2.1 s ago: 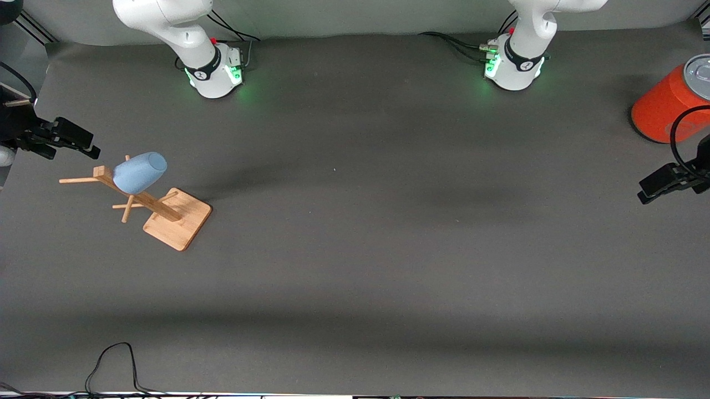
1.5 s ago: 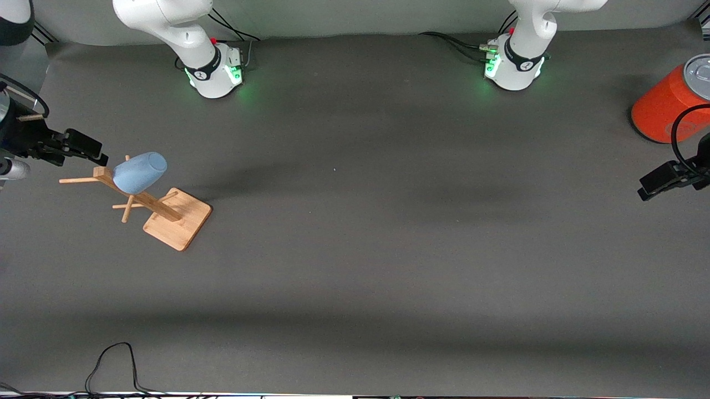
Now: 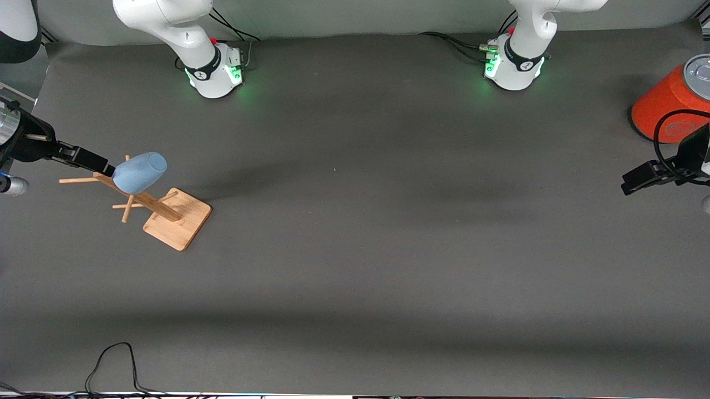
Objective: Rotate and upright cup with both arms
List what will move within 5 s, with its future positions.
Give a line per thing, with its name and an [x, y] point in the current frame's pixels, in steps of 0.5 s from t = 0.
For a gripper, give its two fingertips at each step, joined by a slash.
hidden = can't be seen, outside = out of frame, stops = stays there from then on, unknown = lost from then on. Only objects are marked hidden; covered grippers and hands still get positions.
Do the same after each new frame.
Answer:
robot's left gripper: [626, 191]/[674, 182] [616, 185]/[662, 177] stops
robot's right gripper: [73, 163]/[110, 171] [78, 163]/[113, 173] [79, 162]/[113, 173] [79, 162]/[113, 173] [81, 163]/[113, 177] [80, 162]/[112, 175] [98, 156]/[122, 178] [121, 148]/[138, 176] [119, 155]/[133, 183] [134, 157]/[148, 185] [138, 160]/[150, 184]

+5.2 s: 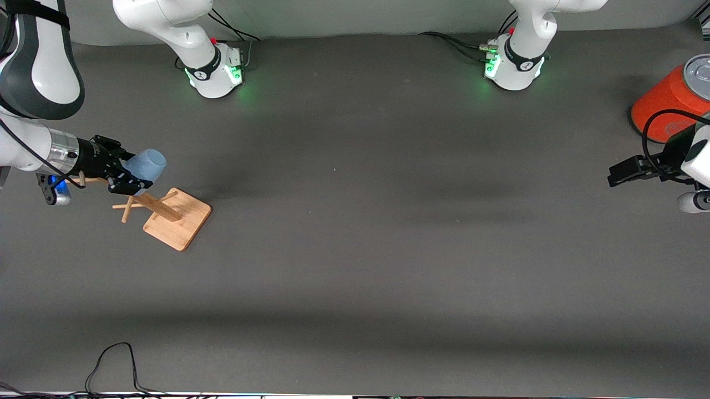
light blue cup: [141, 170] [142, 169] [176, 165] [250, 158] [319, 156] [360, 164] [375, 172] [379, 175] [379, 175] [378, 172] [377, 168]
robot's left gripper: [612, 182]/[659, 177] [610, 184]/[657, 179] [605, 187]/[651, 182] [605, 189]/[651, 184] [602, 182]/[647, 178] [604, 181]/[649, 177] [595, 185]/[639, 182] [590, 191]/[633, 187] [582, 196]/[625, 192] [558, 194]/[600, 189] [478, 198]/[518, 190]
robot's right gripper: [139, 160]/[150, 184] [140, 160]/[148, 185] [173, 154]/[181, 181] [239, 147]/[246, 174] [318, 141]/[326, 166] [361, 155]/[367, 176] [370, 163]/[374, 184] [371, 162]/[376, 187] [369, 163]/[377, 188] [349, 180]/[364, 206] [281, 196]/[304, 221]

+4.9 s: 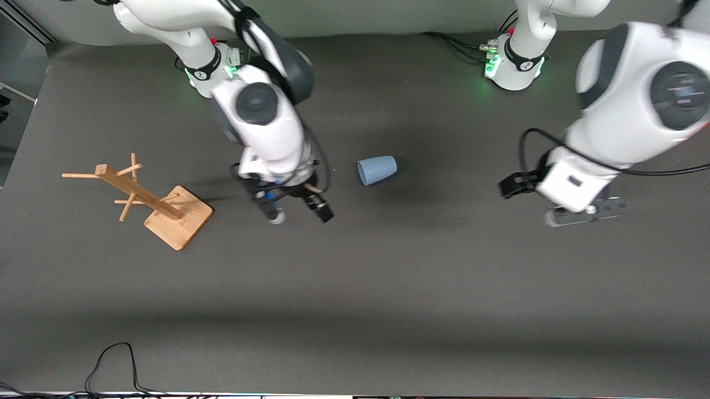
light blue cup: [377, 168] hidden [376, 164] [377, 164] [377, 164] [378, 165] [382, 164] [387, 165] [384, 190] [382, 204] [382, 210]
robot's left gripper: [506, 194]/[548, 187] [406, 204]/[442, 193] [355, 196]/[383, 189] [362, 171]/[384, 176] [358, 170]/[378, 176] [361, 173]/[380, 178] [377, 173]/[381, 174] [384, 173]/[385, 173] [395, 190]/[397, 190] [390, 206]/[393, 205] [398, 212]/[400, 211]
robot's right gripper: [302, 193]/[324, 218] [215, 202]/[245, 222] [131, 196]/[164, 210] [83, 175]/[120, 184] [82, 170]/[119, 177] [77, 170]/[114, 177] [81, 170]/[118, 176] [78, 171]/[116, 176] stops

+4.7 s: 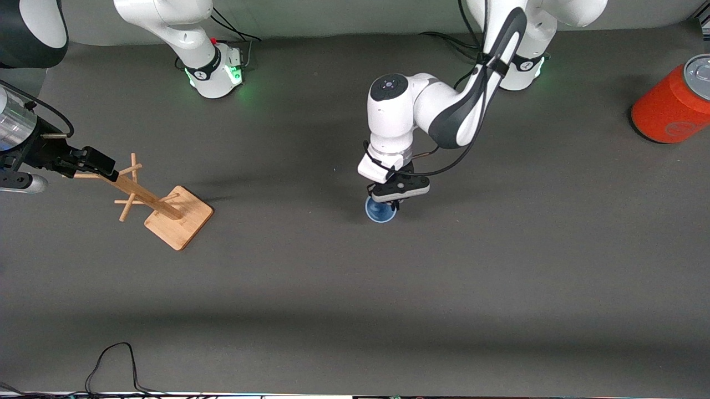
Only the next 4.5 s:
robot's left gripper: [393, 208]/[395, 208] [392, 210]/[394, 209] [380, 209]/[399, 202] [376, 205]/[405, 192] [413, 211]/[448, 199] [498, 201]/[540, 191] [586, 193]/[629, 186] [626, 180]/[670, 172] [611, 176]/[655, 170] [611, 176]/[656, 170]
robot's right gripper: [76, 174]/[115, 178] [73, 175]/[113, 177] [69, 175]/[110, 178] [67, 177]/[108, 179] [61, 175]/[103, 178] [63, 175]/[104, 178] [69, 175]/[110, 177] [78, 172]/[117, 173] stops

